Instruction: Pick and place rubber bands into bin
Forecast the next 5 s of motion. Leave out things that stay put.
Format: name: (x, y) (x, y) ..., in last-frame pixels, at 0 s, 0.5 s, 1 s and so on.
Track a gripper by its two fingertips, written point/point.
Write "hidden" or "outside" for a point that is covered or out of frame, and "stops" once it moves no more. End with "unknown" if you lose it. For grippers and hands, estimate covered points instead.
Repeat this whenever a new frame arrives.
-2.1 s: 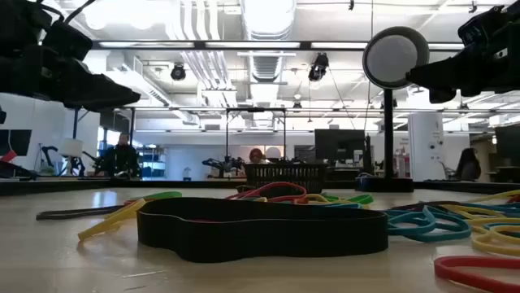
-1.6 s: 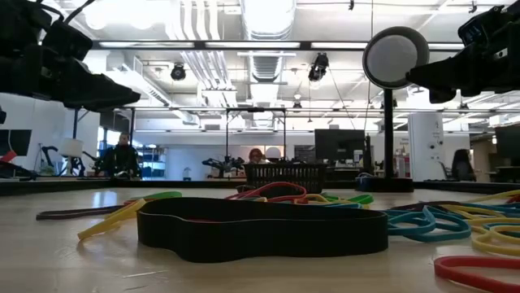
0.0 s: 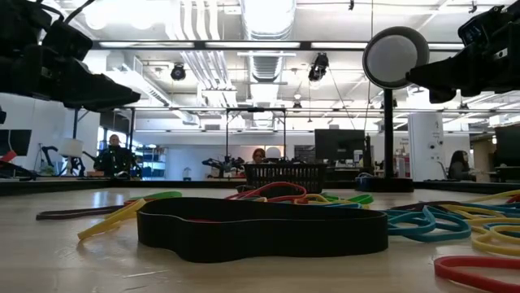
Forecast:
robot's left gripper: (138, 110)/(129, 108) (138, 110)/(129, 108) (141, 100)/(132, 96) (143, 85)/(135, 77) (147, 76)/(144, 67) (150, 94)/(145, 83) (156, 102)/(153, 92) (169, 115)/(167, 106) (182, 111)/(181, 104) (187, 91)/(185, 84) (185, 87)/(183, 80)
robot's right gripper: (409, 75)/(406, 77) (409, 75)/(406, 77) (409, 75)/(406, 76) (410, 44)/(406, 50) (414, 22)/(410, 29) outside (399, 79)/(394, 81) (395, 121)/(389, 121) (366, 170)/(360, 168) (347, 200)/(343, 197) (352, 211)/(349, 209)

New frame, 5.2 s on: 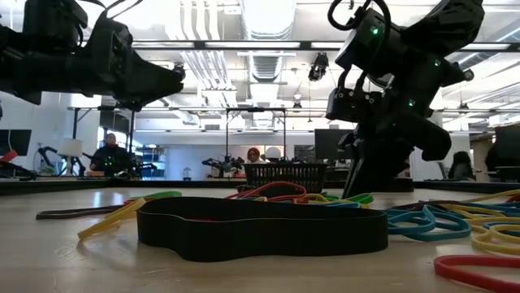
thin dark rubber band: (336, 199) (328, 165) (320, 131) (310, 124) (295, 122) (284, 143) hidden hidden hidden hidden hidden
robot's left gripper: (185, 87)/(183, 79) (185, 87)/(183, 79) (185, 86)/(183, 79) (185, 87)/(184, 79) (185, 87)/(183, 80) (185, 87)/(183, 80) (184, 87)/(183, 81) (184, 125)/(181, 121) (224, 144)/(221, 145) (246, 167)/(243, 171) (248, 182)/(241, 188)
robot's right gripper: (356, 219)/(354, 218) (352, 202)/(352, 202) (321, 109)/(321, 109) (305, 92)/(305, 92) (290, 82)/(290, 82) (279, 124)/(279, 124) (275, 142)/(276, 142) (286, 126)/(282, 126) (287, 140)/(281, 140) (349, 133)/(341, 135) (391, 106)/(382, 110)

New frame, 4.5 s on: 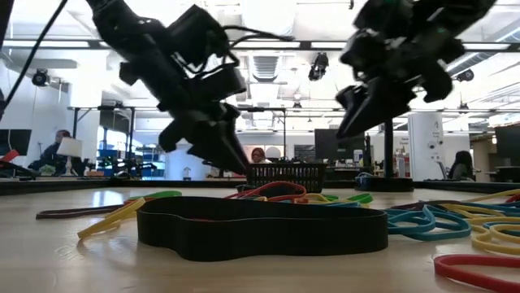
wide black rubber band: (246, 190) (246, 190) (246, 190) (247, 188) (255, 169) (269, 138) (277, 126) (277, 136) hidden hidden hidden
robot's left gripper: (246, 167)/(243, 171) (248, 182)/(241, 188) (247, 191)/(241, 198) (246, 187)/(244, 190) (249, 179)/(249, 179) (274, 117)/(274, 118) (268, 122)/(268, 122) (278, 143)/(278, 144) (275, 140)/(277, 143) (240, 132)/(239, 134) (223, 129)/(221, 130)
robot's right gripper: (349, 133)/(341, 135) (391, 106)/(382, 110) (398, 116)/(390, 119) (396, 114)/(390, 116) (396, 114)/(390, 116) (393, 111)/(388, 113) (389, 105)/(385, 107) (388, 103)/(384, 105) (388, 102)/(383, 105) (410, 124)/(403, 126) (504, 161)/(493, 163)

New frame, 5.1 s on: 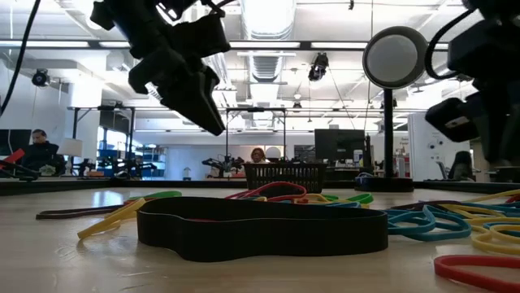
wide black rubber band: (508, 194) (508, 194) (508, 194) (473, 180) (367, 110) (329, 109) (313, 130) (296, 151) hidden hidden hidden
robot's left gripper: (222, 131)/(220, 132) (223, 130)/(221, 131) (224, 130)/(222, 131) (224, 130)/(222, 131) (223, 135)/(221, 136) (220, 138)/(218, 139) (209, 150)/(207, 152) (203, 148)/(199, 149) (200, 141)/(197, 143) (168, 162)/(163, 163) (174, 193)/(168, 196)
robot's right gripper: (514, 161)/(501, 163) outside/(512, 195) outside (478, 187)/(478, 187) (345, 93)/(345, 93) (305, 120)/(305, 120) (290, 144)/(291, 143) (290, 143)/(293, 139) (287, 137)/(290, 134) (298, 130)/(295, 130) (321, 108)/(314, 109)

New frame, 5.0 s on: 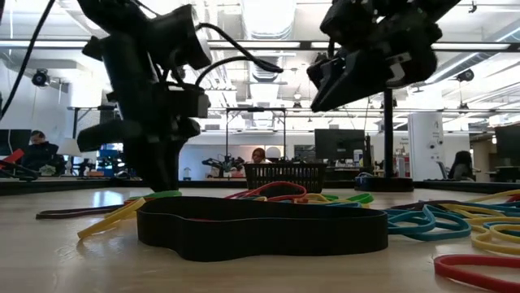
green rubber band: (157, 197) (163, 196) (169, 197) (195, 174) (242, 131) (266, 110) (273, 148) (280, 156) hidden hidden hidden
robot's left gripper: (174, 193)/(168, 196) (192, 198)/(187, 202) (192, 202)/(191, 203) (197, 196)/(197, 197) (238, 129)/(238, 129) (264, 92)/(264, 92) (270, 135)/(270, 135) (276, 139)/(277, 143) (271, 138)/(272, 141) (257, 122)/(257, 124) (231, 101)/(229, 101)
robot's right gripper: (321, 108)/(314, 109) (328, 112)/(322, 113) (334, 120)/(328, 122) (334, 121)/(329, 122) (334, 121)/(329, 122) (334, 121)/(329, 123) (338, 120)/(332, 122) (339, 122)/(334, 124) (343, 124)/(337, 126) (321, 132)/(316, 134) (310, 171)/(305, 171)

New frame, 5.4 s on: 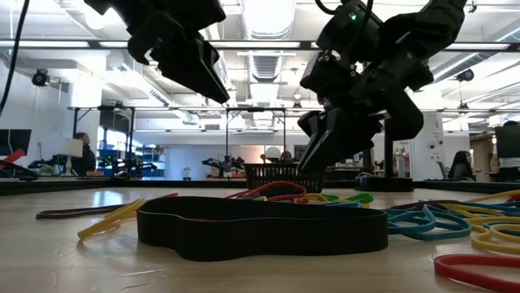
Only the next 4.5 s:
wide black rubber band: (280, 193) (280, 193) (280, 193) (280, 193) (279, 193) (276, 188) (286, 177) (314, 172) (328, 188) (334, 189)
red rubber band: (268, 193) (267, 192) (266, 192) (266, 192) (266, 193) (265, 190) (274, 187) (299, 185) (313, 191) (316, 191)
robot's right gripper: (304, 173)/(300, 173) (300, 189)/(297, 188) (299, 188)/(296, 188) (300, 186)/(296, 187) (298, 197)/(294, 197) (289, 192)/(289, 192) (287, 142)/(287, 142) (332, 179)/(332, 179) (335, 195)/(332, 193) (347, 200)/(340, 197)

